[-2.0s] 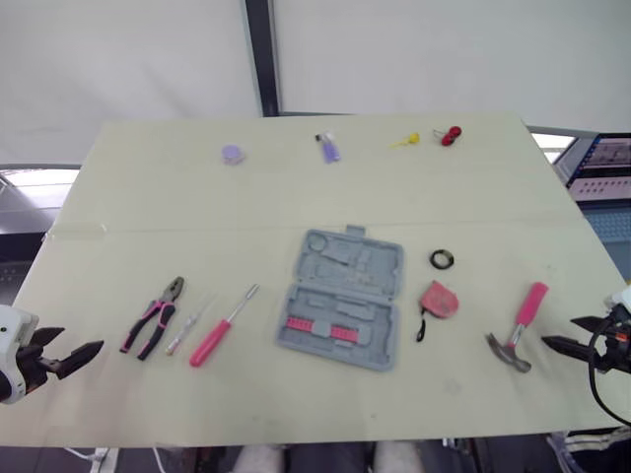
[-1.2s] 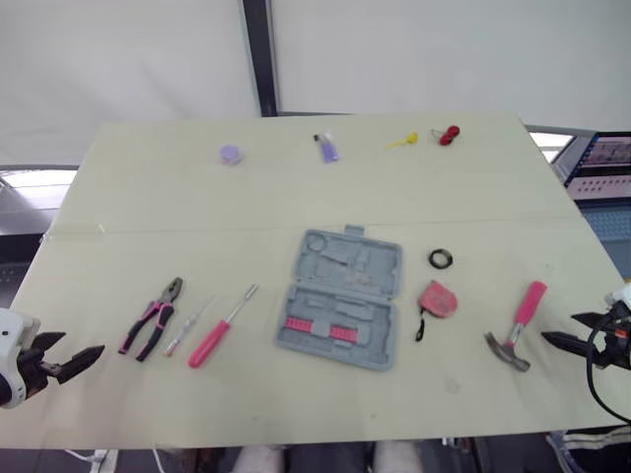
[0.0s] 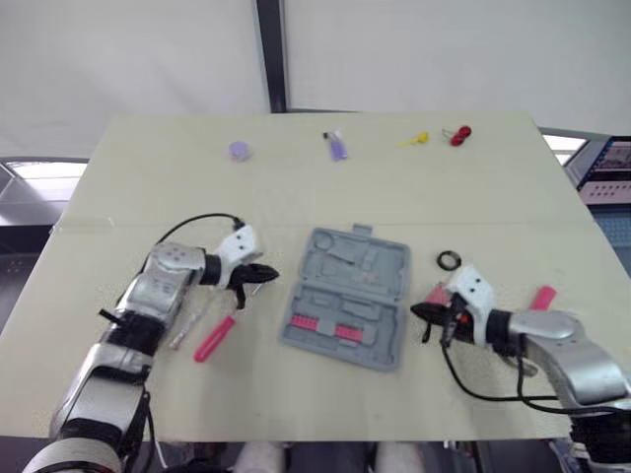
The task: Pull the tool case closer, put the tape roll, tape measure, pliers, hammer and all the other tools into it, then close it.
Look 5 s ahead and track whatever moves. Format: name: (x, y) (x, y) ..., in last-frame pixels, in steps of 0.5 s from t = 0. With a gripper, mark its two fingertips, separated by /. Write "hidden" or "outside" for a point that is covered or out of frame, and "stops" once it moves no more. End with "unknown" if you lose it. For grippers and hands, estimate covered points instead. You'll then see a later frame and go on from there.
grey tool case: (348, 299) (350, 299) (348, 303) (344, 320) (340, 345) (338, 361) (337, 371) (338, 378) (339, 384) stops
left gripper: (276, 273)/(279, 275) (294, 277)/(297, 279) (300, 283)/(303, 285) (295, 304)/(298, 305) (287, 334)/(289, 336) (282, 351)/(285, 353) (281, 362)/(284, 363) (281, 368)/(284, 370) (280, 375)/(284, 376) (277, 380)/(281, 383) (270, 385)/(273, 388)
right gripper: (412, 306)/(410, 308) (405, 305)/(402, 305) (399, 303)/(396, 304) (393, 317)/(390, 318) (390, 337)/(387, 339) (390, 352)/(387, 354) (391, 361)/(388, 363) (392, 369)/(389, 371) (394, 377)/(391, 379) (396, 382)/(393, 384) (401, 382)/(398, 384)

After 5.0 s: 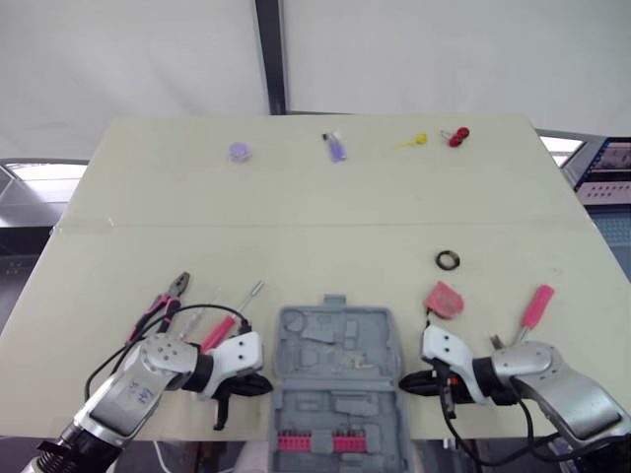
black tape roll: (449, 260) (449, 260) (448, 260) (446, 259) (445, 259) (445, 259) (445, 259) (445, 259) (445, 261) (443, 260) (436, 257)
left gripper: (270, 385)/(273, 388) (171, 333)/(193, 351) (125, 297)/(157, 318) (115, 273)/(152, 289) (169, 259)/(203, 279) (320, 260)/(340, 300) (376, 260)/(392, 306) stops
right gripper: (401, 382)/(398, 384) (513, 337)/(492, 351) (561, 306)/(531, 323) (569, 283)/(534, 298) (543, 267)/(512, 280) (470, 260)/(454, 269) (438, 257)/(428, 264) (438, 258)/(427, 265) (436, 262)/(428, 267) (436, 262)/(432, 264) (430, 258)/(426, 260)

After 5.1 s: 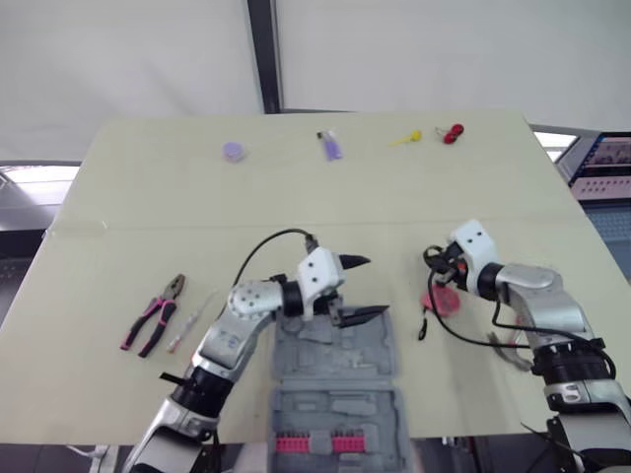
black tape roll: (435, 256) (327, 285) (299, 306) (291, 317) stops
left gripper: (371, 260)/(389, 305) (266, 272)/(288, 314) (248, 318)/(268, 368) (239, 325)/(263, 371) (236, 326)/(260, 371) (237, 323)/(262, 368) (239, 322)/(265, 366) (240, 319)/(267, 361) stops
right gripper: (428, 257)/(424, 259) (322, 289)/(318, 293) (294, 309)/(290, 313) (288, 318)/(283, 323) (286, 321)/(282, 326) (286, 322)/(282, 327) (285, 322)/(281, 327) (286, 319)/(279, 337) (283, 313)/(278, 329) (282, 311)/(279, 319) (283, 305)/(279, 316)

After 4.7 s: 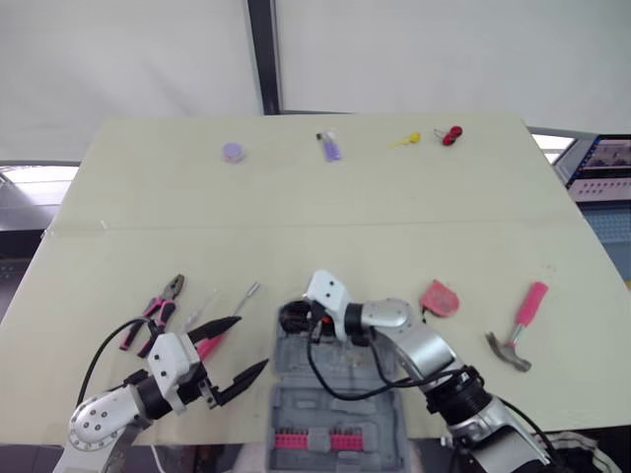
left gripper: (242, 316)/(269, 359) (242, 315)/(269, 358) (242, 315)/(270, 357) (242, 314)/(270, 355) (236, 305)/(263, 342) (143, 314)/(159, 330) (46, 327)/(50, 324) (104, 300)/(122, 313) (227, 279)/(247, 316) (330, 295)/(333, 346) (327, 301)/(329, 353)
right gripper: (282, 311)/(279, 319) (283, 302)/(279, 314) (285, 311)/(282, 323) (286, 314)/(282, 324) (293, 292)/(289, 302) (430, 286)/(412, 298) (580, 293)/(545, 302) (556, 300)/(522, 311) (487, 308)/(457, 322) (442, 322)/(417, 331) (432, 330)/(423, 335)

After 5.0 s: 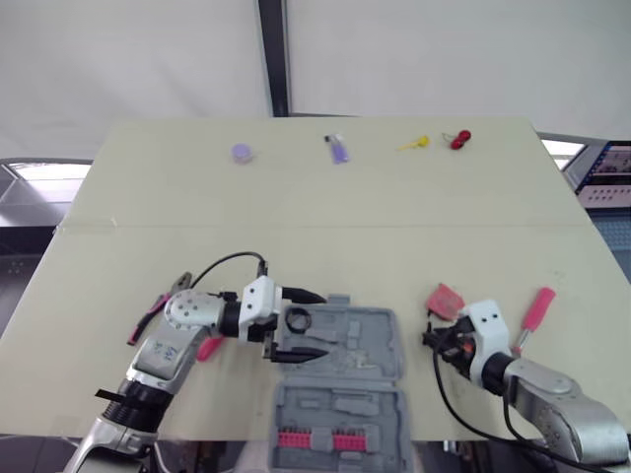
pink tape measure: (446, 303) (446, 303) (445, 303) (445, 303) (448, 337) (453, 374) (456, 389) (456, 389) (456, 389) (456, 389) (448, 373)
left gripper: (327, 301)/(329, 353) (331, 301)/(333, 352) (334, 297)/(336, 349) (337, 293)/(340, 346) (335, 318)/(331, 372) (334, 344)/(323, 400) (339, 347)/(327, 404) (346, 346)/(333, 404) (343, 345)/(332, 403) (343, 344)/(333, 402) (339, 336)/(332, 393)
right gripper: (432, 330)/(423, 335) (427, 324)/(419, 326) (425, 322)/(418, 323) (423, 319)/(417, 320) (442, 360)/(437, 360) (459, 404)/(454, 405) (454, 406)/(449, 419) (466, 361)/(470, 408) (460, 356)/(469, 408) (452, 363)/(462, 415) (442, 350)/(449, 399)

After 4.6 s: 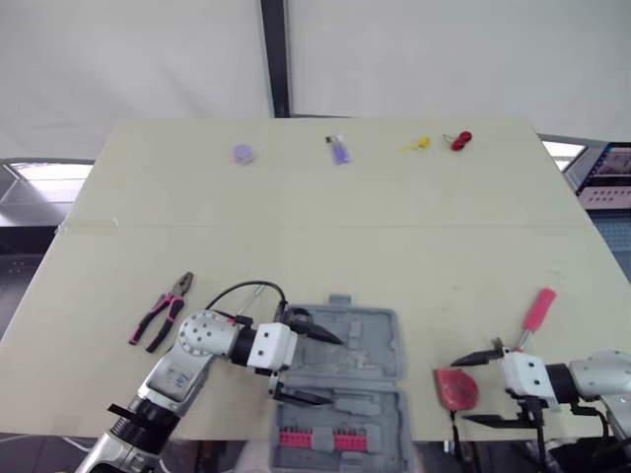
pink tape measure: (456, 389) (446, 370) (435, 350) (425, 330) (393, 322) (378, 323) (374, 324) stops
left gripper: (343, 344)/(333, 402) (338, 333)/(331, 390) (333, 323)/(329, 378) (327, 312)/(327, 367) (319, 307)/(322, 359) (316, 305)/(320, 356) (317, 305)/(321, 356) (317, 305)/(322, 357) stops
right gripper: (451, 365)/(460, 417) (440, 347)/(446, 395) (430, 329)/(431, 373) (419, 311)/(416, 351) (387, 304)/(387, 342) (372, 305)/(373, 342) stops

